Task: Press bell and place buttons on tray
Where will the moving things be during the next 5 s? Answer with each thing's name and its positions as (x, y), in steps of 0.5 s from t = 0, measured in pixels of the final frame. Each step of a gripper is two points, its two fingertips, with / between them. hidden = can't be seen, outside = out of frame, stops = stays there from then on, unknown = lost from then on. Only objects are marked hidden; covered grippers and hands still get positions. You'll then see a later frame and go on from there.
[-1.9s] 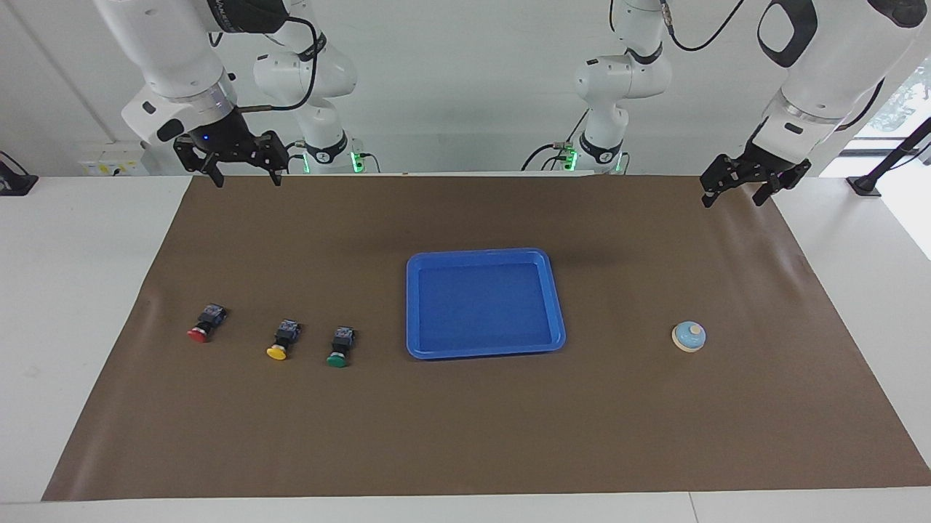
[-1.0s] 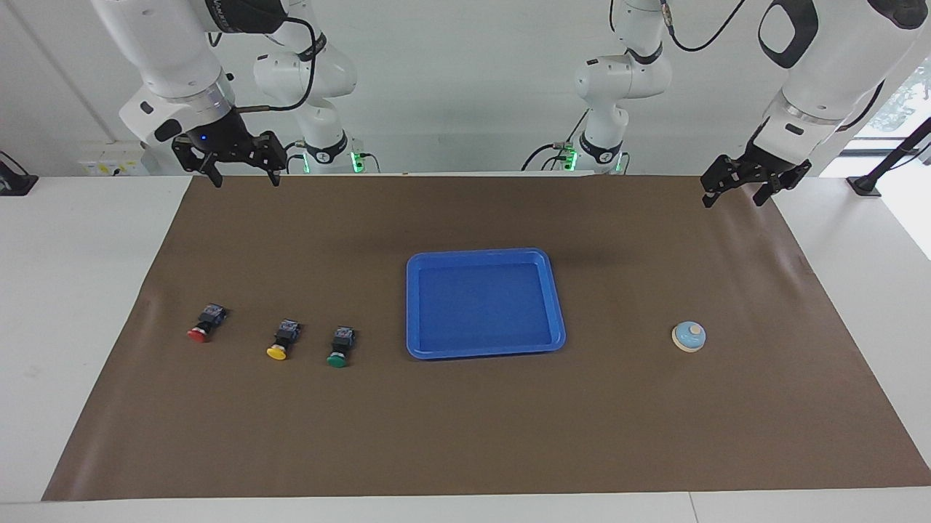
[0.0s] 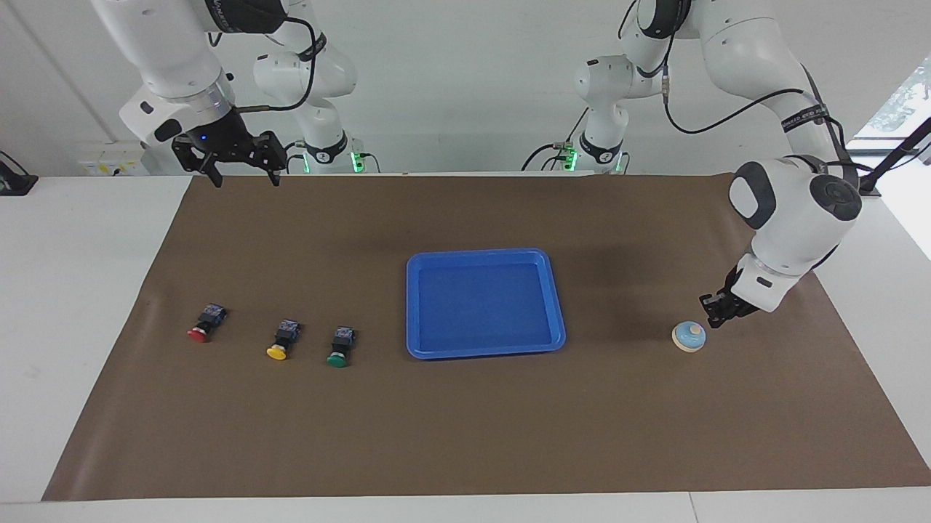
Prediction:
robot's left gripper: (719, 322)/(719, 322) (710, 326)/(710, 326) (702, 329)/(702, 329) (701, 328)/(701, 328) (720, 287)/(721, 287) (729, 218)/(739, 217) (714, 199)/(760, 195) (708, 200)/(755, 197) (697, 193)/(744, 192) stops
robot's right gripper: (220, 182)/(273, 181) (220, 182)/(273, 181) (220, 182)/(273, 181) (220, 182)/(273, 181) (220, 182)/(273, 181) (220, 182)/(273, 181) (219, 180)/(273, 180) (224, 195)/(277, 194) (245, 238)/(292, 239) (283, 293)/(326, 295) (312, 320)/(353, 323)

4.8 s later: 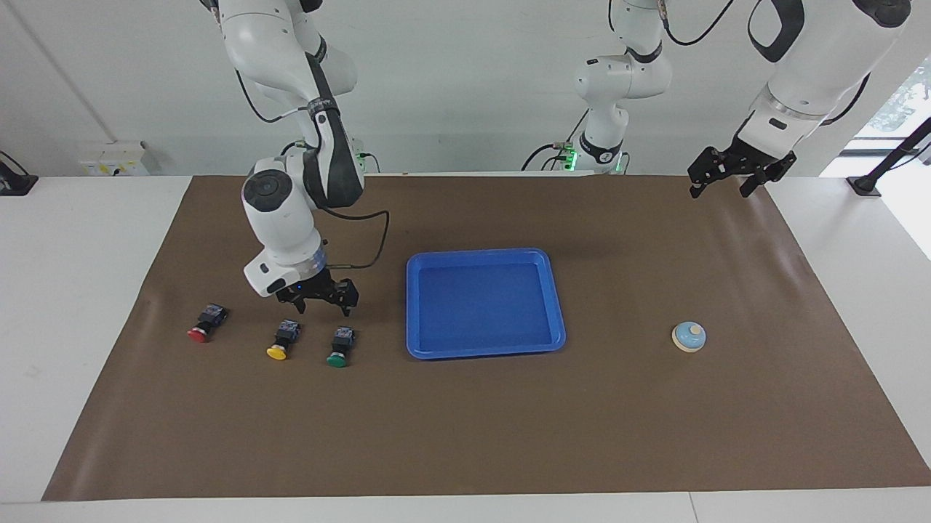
green push button: (340, 346) (340, 346) (340, 346) (342, 346) (361, 334) (405, 311) (441, 303) stops
robot's right gripper: (304, 311)/(345, 314) (315, 339)/(356, 341) (327, 347)/(365, 350) (333, 352)/(351, 354) (334, 346)/(352, 348) (411, 306)/(428, 310) (436, 307)/(453, 311) (435, 311)/(450, 315) (416, 304)/(451, 316) (337, 303)/(376, 316) (267, 317)/(306, 328)

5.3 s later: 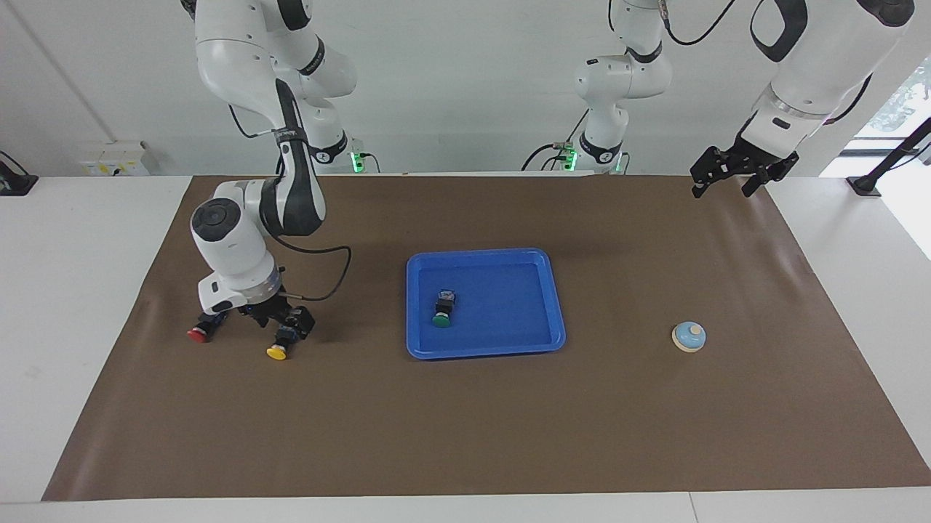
yellow push button: (284, 340) (284, 341) (294, 338) (343, 323) (427, 298) (473, 299) (482, 301) (488, 300) stops
robot's right gripper: (265, 325)/(302, 336) (276, 334)/(299, 341) (283, 335)/(299, 339) (326, 316)/(345, 320) (420, 291)/(439, 295) (464, 296)/(482, 299) (473, 299)/(490, 301) (478, 296)/(500, 300) (439, 287)/(477, 300) (312, 289)/(354, 302) (202, 305)/(246, 314)

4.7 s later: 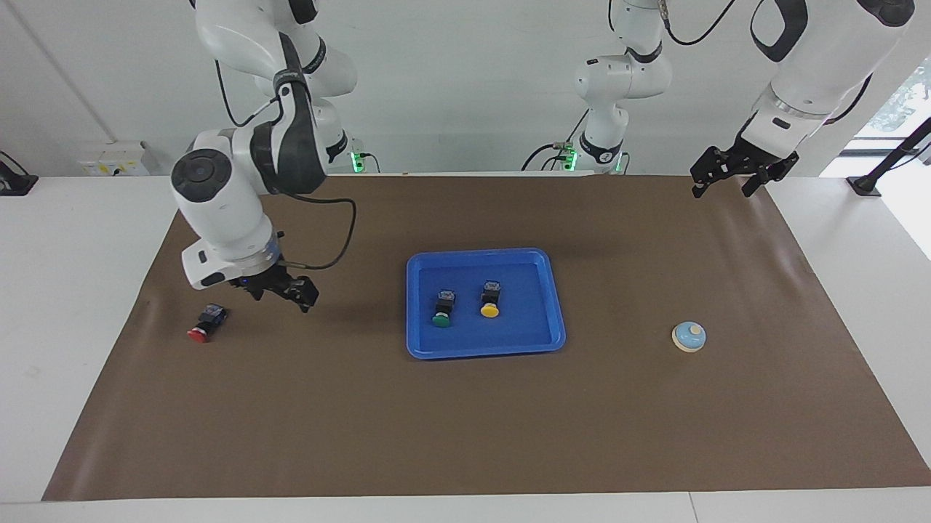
red push button: (207, 323) (207, 323) (207, 323) (207, 323) (218, 321) (253, 317) (331, 301) (454, 267) (499, 265) (519, 269) (523, 271)
robot's right gripper: (259, 297)/(303, 308) (182, 309)/(224, 319) (179, 311)/(217, 322) (186, 319)/(224, 328) (203, 323)/(221, 327) (219, 320)/(238, 323) (323, 299)/(343, 302) (448, 265)/(467, 268) (495, 266)/(513, 268) (510, 271)/(528, 272) (515, 273)/(533, 274)

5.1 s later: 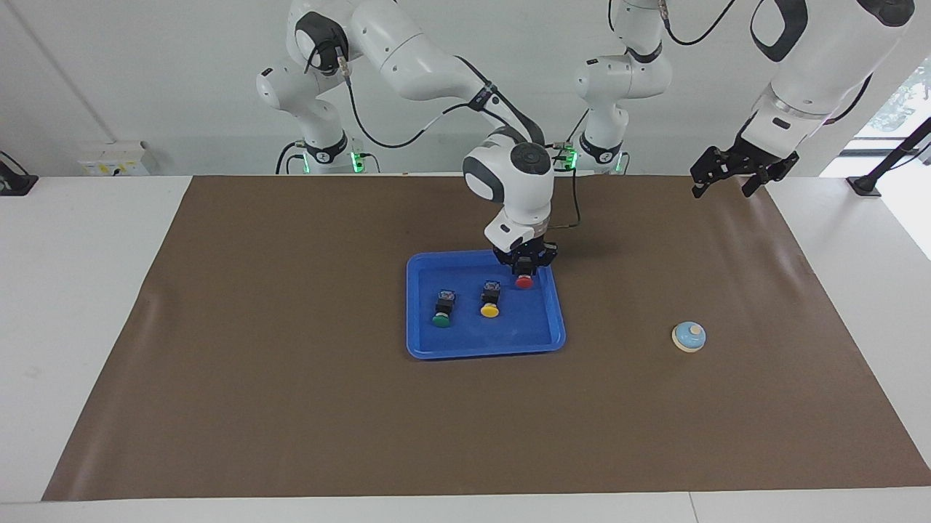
robot's left gripper: (701, 192)/(747, 190) (701, 192)/(747, 190) (701, 192)/(747, 190) (701, 192)/(747, 190) (701, 192)/(747, 190) (701, 192)/(747, 190) (709, 209)/(742, 207) (725, 289)/(726, 288) (714, 321)/(715, 321) (706, 328)/(706, 328) (703, 332)/(704, 332)
robot's right gripper: (515, 273)/(533, 274) (501, 268)/(538, 272) (405, 275)/(449, 283) (298, 277)/(348, 275) (225, 246)/(279, 242) (190, 186)/(246, 184) (194, 182)/(249, 181) stops

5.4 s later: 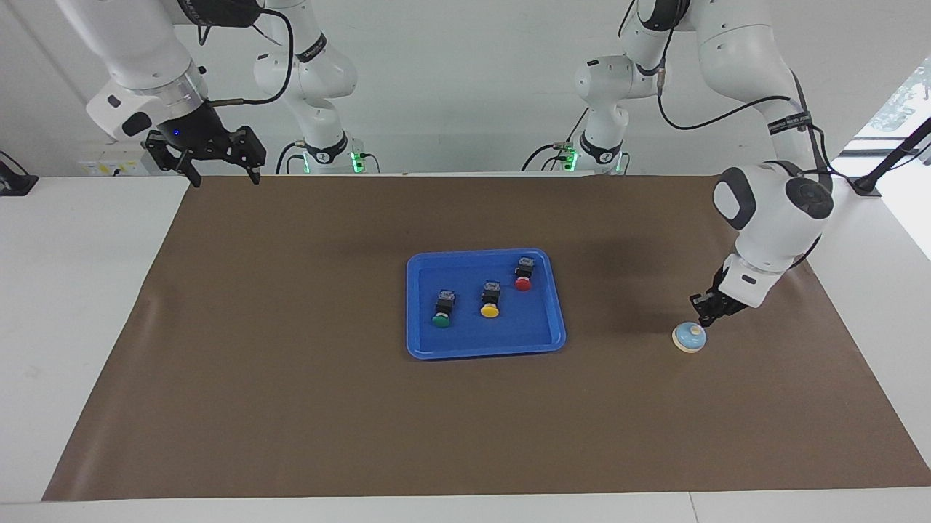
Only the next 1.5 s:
robot's left gripper: (709, 322)/(709, 322) (719, 258)/(751, 254) (715, 212)/(760, 208) (710, 205)/(755, 201)

